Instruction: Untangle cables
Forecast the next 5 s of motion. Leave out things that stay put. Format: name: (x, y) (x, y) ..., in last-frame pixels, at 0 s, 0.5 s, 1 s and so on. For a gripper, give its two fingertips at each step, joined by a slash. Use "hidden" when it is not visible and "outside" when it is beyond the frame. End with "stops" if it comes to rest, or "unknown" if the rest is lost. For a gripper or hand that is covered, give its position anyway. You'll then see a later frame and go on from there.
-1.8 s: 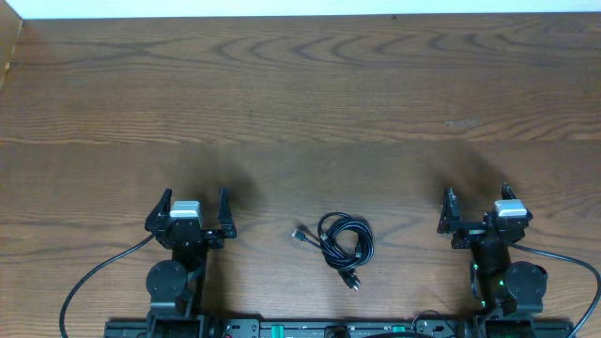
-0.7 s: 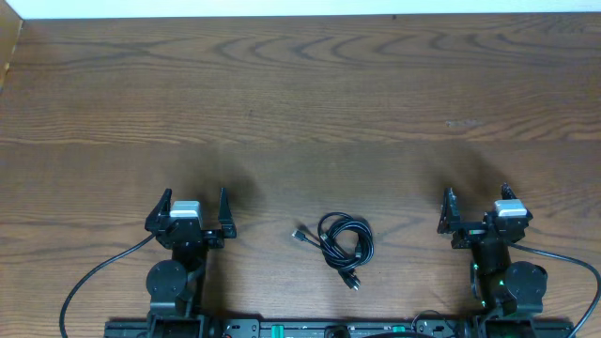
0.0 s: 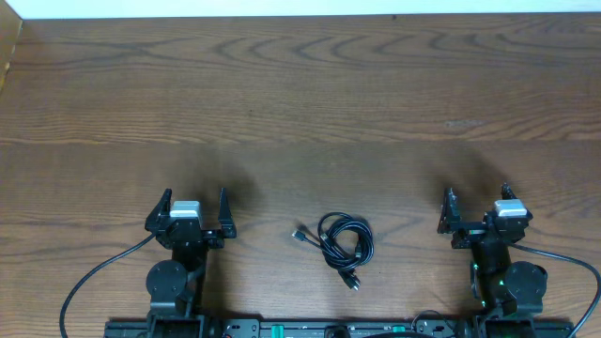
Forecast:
robot's left gripper: (174, 189)/(225, 191) (174, 189)/(225, 191) (174, 189)/(225, 191) (174, 189)/(225, 191) (174, 189)/(225, 191) (174, 192)/(224, 193) (177, 190)/(225, 191) (179, 196)/(226, 196) (179, 205)/(227, 206) (199, 198)/(247, 207) (243, 187)/(287, 214)

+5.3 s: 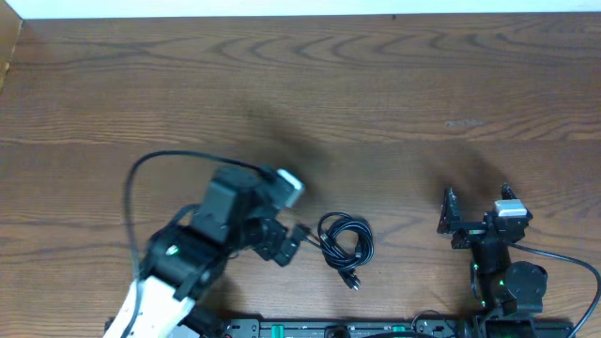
tangled black cable bundle: (343, 244) (343, 244) (343, 244) (343, 244) (343, 244) (342, 244) (341, 243) (342, 219) (331, 192) (326, 187) (332, 190)
robot's left gripper: (280, 200)/(313, 237) (325, 220)/(344, 264) (345, 204)/(359, 249) (341, 203)/(355, 247) (336, 208)/(348, 250) (336, 212)/(347, 247) (342, 226)/(343, 229) (342, 191)/(343, 195) (313, 164)/(317, 168) (305, 174)/(309, 177) (347, 214)/(350, 219)
robot's right gripper: (446, 189)/(498, 186) (446, 189)/(498, 186) (446, 189)/(498, 186) (446, 189)/(498, 186) (446, 189)/(498, 186) (446, 189)/(498, 186) (446, 189)/(498, 186) (446, 189)/(498, 186) (446, 189)/(498, 186) (446, 189)/(498, 186) (427, 195)/(467, 187)

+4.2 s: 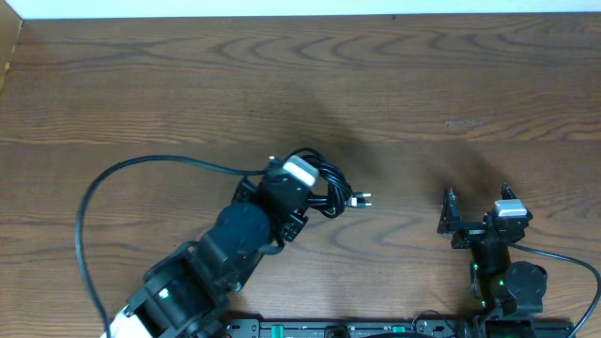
tangled black cable bundle: (323, 185) (329, 188) (334, 192) (340, 195) (337, 201) (349, 208) (362, 223) (367, 221) (372, 221) (382, 230) (411, 261)
robot's left gripper: (303, 165)/(307, 168) (326, 192)/(330, 196) (350, 210)/(353, 215) (316, 173)/(321, 176) (313, 180)/(317, 182) (333, 188)/(337, 191) (350, 203)/(353, 206) (356, 199)/(360, 202) (360, 197)/(364, 200) (373, 208)/(377, 212) (394, 245)/(397, 249)
robot's right gripper: (446, 189)/(498, 186) (443, 189)/(491, 187) (423, 199)/(462, 185) (416, 197)/(455, 178) (397, 213)/(422, 170) (394, 238)/(409, 184) (394, 231)/(412, 181) (393, 234)/(412, 184) (393, 234)/(412, 184) (393, 230)/(415, 183) (395, 220)/(422, 178)

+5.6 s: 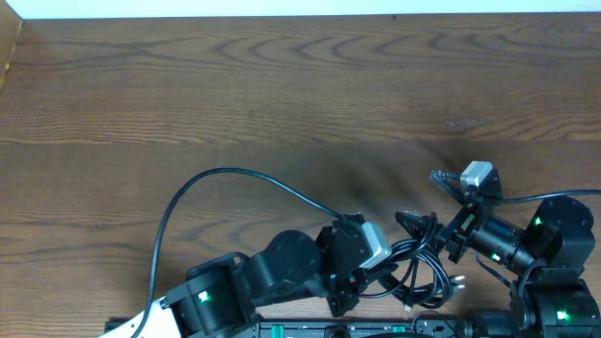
tangled black cable bundle: (418, 269) (399, 272) (387, 261) (369, 242) (356, 226) (373, 239) (388, 253) (391, 259) (394, 259) (391, 254) (390, 246)
robot's left gripper: (396, 266)/(398, 272) (380, 275)/(381, 280) (369, 286)/(371, 291) (345, 233)/(348, 237) (327, 214)/(330, 218) (362, 230)/(364, 235) (379, 243)/(380, 248) (388, 254)/(389, 259) (396, 257)/(397, 262) (392, 246)/(393, 251) (390, 230)/(401, 283)
robot's right gripper: (399, 212)/(431, 177) (404, 205)/(441, 175) (421, 192)/(467, 175) (413, 208)/(455, 185) (395, 234)/(423, 189) (391, 248)/(409, 191) (391, 241)/(413, 188) (391, 243)/(412, 190) (392, 242)/(406, 199) (396, 229)/(396, 228) (397, 225)/(398, 222)

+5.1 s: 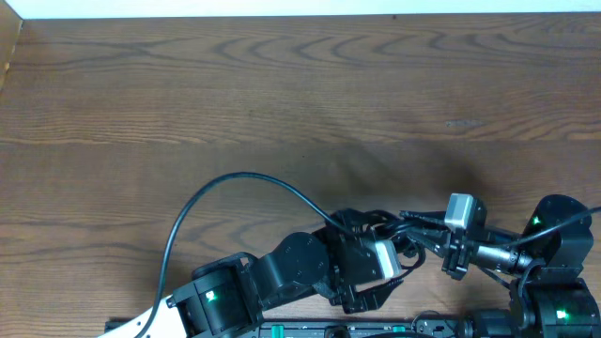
tangled black cable bundle: (390, 244) (389, 252) (388, 259) (388, 264) (389, 264) (392, 266) (396, 265) (382, 255) (342, 232) (362, 241) (386, 265)
robot's left gripper: (386, 224)/(402, 283) (350, 213)/(381, 271) (334, 229)/(362, 288) (337, 227)/(365, 286) (334, 209)/(369, 263) (356, 212)/(387, 266) (381, 244)/(383, 247) (365, 238)/(367, 239) (356, 230)/(357, 231) (360, 229)/(362, 231) (395, 271)/(395, 273)
robot's right gripper: (399, 221)/(399, 219) (400, 217)/(400, 215) (395, 246)/(396, 243) (396, 256)/(396, 253) (396, 256)/(396, 253) (396, 255)/(396, 252) (396, 252)/(396, 249) (396, 268)/(396, 236) (397, 289)/(395, 220) (390, 257)/(403, 195) (403, 207)/(440, 176)

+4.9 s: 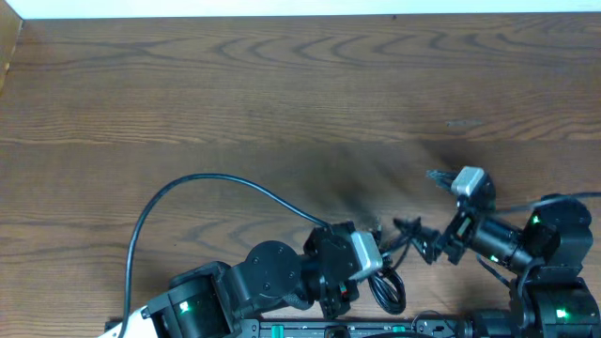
tangled black cable bundle: (386, 268) (386, 255) (367, 235) (361, 221) (357, 213) (360, 215) (372, 217) (375, 219) (377, 222) (393, 222) (403, 222)
robot's left gripper: (393, 264)/(394, 267) (389, 259)/(390, 262) (371, 229)/(373, 231) (355, 205)/(356, 206) (357, 199)/(359, 201) (367, 195)/(369, 197) (377, 195)/(379, 197) (386, 204)/(388, 206) (404, 213)/(406, 215) (425, 223)/(426, 225) (431, 230)/(432, 232)
robot's right gripper: (396, 217)/(428, 176) (435, 189)/(485, 184) (441, 189)/(492, 187) (404, 219)/(442, 185) (392, 243)/(417, 193) (391, 249)/(412, 196) (390, 251)/(410, 197) (390, 249)/(411, 195) (391, 249)/(412, 195) (393, 241)/(417, 190) (392, 230)/(419, 183)

